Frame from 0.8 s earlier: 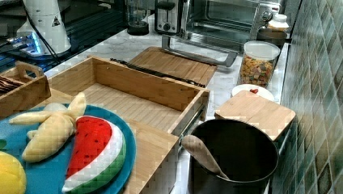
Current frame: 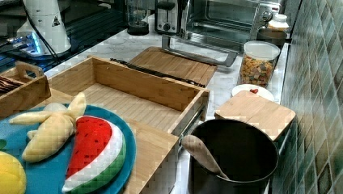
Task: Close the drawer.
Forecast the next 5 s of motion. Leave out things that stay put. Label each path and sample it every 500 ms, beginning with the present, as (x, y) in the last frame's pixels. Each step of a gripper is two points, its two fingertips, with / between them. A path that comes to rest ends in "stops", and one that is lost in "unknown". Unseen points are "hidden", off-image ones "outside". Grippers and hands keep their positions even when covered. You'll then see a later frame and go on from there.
wooden drawer with black handle: (132, 100) (132, 100) (132, 100) (132, 100) (132, 100) (131, 100) (129, 102) (120, 109) (108, 118) (90, 132) (86, 135)
black robot gripper: outside outside (172, 36)/(175, 35) (171, 47)/(174, 46) (170, 58)/(173, 57) (167, 68)/(171, 67) (158, 75)/(161, 74) (147, 84)/(151, 83) (136, 94)/(140, 93) (120, 108)/(124, 107) (116, 111)/(120, 110)

